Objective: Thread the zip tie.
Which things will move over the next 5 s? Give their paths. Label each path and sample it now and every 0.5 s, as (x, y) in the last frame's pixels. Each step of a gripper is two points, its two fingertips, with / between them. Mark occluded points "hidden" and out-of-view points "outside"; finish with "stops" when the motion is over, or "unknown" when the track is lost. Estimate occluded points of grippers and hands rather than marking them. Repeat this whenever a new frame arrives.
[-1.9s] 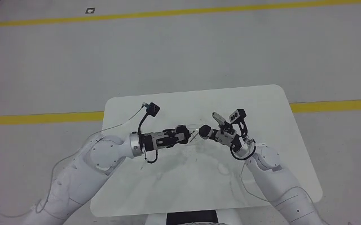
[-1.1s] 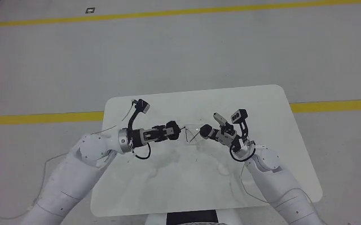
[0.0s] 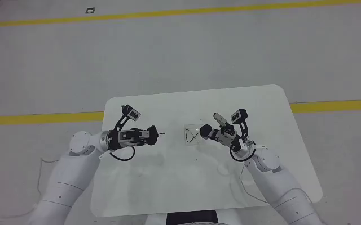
black zip tie: (155, 135) (156, 135) (156, 134) (158, 137) (161, 143) (161, 143) (162, 143) (162, 143) (163, 142) (164, 142) (164, 140)
robot's left gripper: (155, 133)/(155, 133) (157, 132)/(156, 132) (157, 131)/(157, 131) (160, 138)/(160, 137) (163, 141)/(163, 141) (163, 141)/(163, 141) (163, 141)/(163, 141) (163, 141)/(163, 141) (163, 141)/(163, 141) (165, 141)/(164, 139) (165, 148)/(155, 132)
robot's right gripper: (214, 114)/(198, 129) (214, 114)/(198, 129) (186, 135)/(183, 145) (182, 137)/(181, 149) (181, 135)/(178, 150) (174, 138)/(173, 149) (169, 138)/(168, 142) (167, 139)/(167, 142) (166, 141)/(166, 141) (168, 139)/(168, 140) (171, 134)/(171, 134)

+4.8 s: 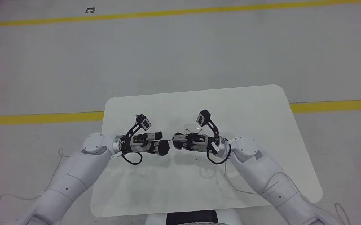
robot's left gripper: (166, 147)/(158, 134) (166, 149)/(158, 134) (167, 146)/(162, 136) (166, 142)/(161, 134) (166, 141)/(161, 134) (166, 141)/(164, 136) (167, 140)/(165, 137) (167, 140)/(166, 138) stops

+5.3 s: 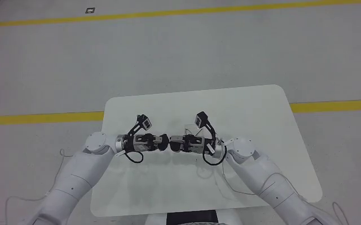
robot's right gripper: (167, 137)/(167, 142) (173, 132)/(172, 140) (175, 131)/(174, 139) (172, 138)/(172, 139) (167, 140)/(167, 142) (166, 141)/(166, 143) (165, 141)/(165, 142) (166, 141)/(166, 141) (166, 140)/(166, 140) stops

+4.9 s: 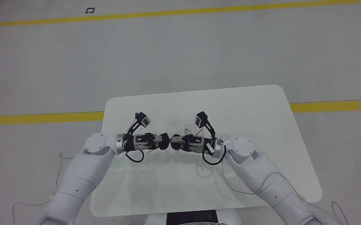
black zip tie: (160, 145) (161, 141) (161, 141) (161, 141) (161, 140) (157, 138) (157, 138) (157, 138) (153, 139) (149, 140) (147, 140)
robot's left gripper: (167, 139)/(166, 137) (167, 140)/(166, 138) (166, 139)/(166, 138) (166, 138)/(166, 137) (165, 137)/(165, 137) (161, 135)/(161, 135) (161, 135)/(161, 135) (161, 135)/(161, 135) (161, 135)/(161, 135) (150, 134)/(150, 134) (151, 136)/(151, 136)
robot's right gripper: (167, 139)/(167, 139) (168, 137)/(168, 137) (168, 137)/(168, 137) (167, 138)/(167, 138) (168, 137)/(168, 138) (182, 125)/(179, 141) (183, 123)/(198, 129) (177, 129)/(200, 129) (177, 129)/(205, 123) stops

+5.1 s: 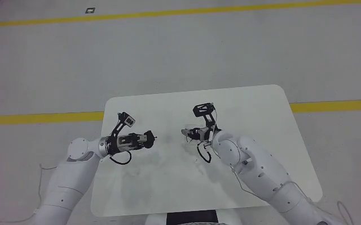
robot's right gripper: (177, 131)/(205, 124) (174, 136)/(201, 124) (174, 138)/(200, 125) (174, 136)/(200, 122) (173, 136)/(199, 123) (175, 138)/(200, 124) (176, 138)/(200, 124) (182, 135)/(196, 127) (186, 134)/(193, 130) (186, 136)/(192, 132) (185, 136)/(192, 132)

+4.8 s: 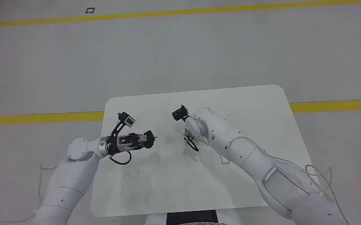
black zip tie: (147, 140) (147, 140) (147, 140) (147, 140) (147, 140) (147, 140) (151, 137) (157, 131) (157, 130) (157, 134) (157, 134)
black zip tie: (192, 134) (191, 135) (190, 135) (190, 134) (189, 134) (188, 134) (186, 127) (182, 115) (182, 113) stops
robot's left gripper: (151, 136)/(151, 136) (151, 136)/(151, 136) (151, 136)/(151, 136) (151, 136)/(151, 136) (151, 136)/(151, 136) (151, 136)/(151, 136) (155, 133)/(155, 133) (161, 124)/(161, 124) (163, 124)/(163, 123) (162, 130)/(162, 130) (162, 130)/(162, 130)
robot's right gripper: (185, 136)/(192, 132) (184, 136)/(192, 132) (188, 133)/(189, 133) (186, 132)/(187, 131) (186, 130)/(186, 130) (185, 132)/(185, 132) (181, 121)/(181, 121) (180, 111)/(180, 111) (180, 107)/(180, 107) stops

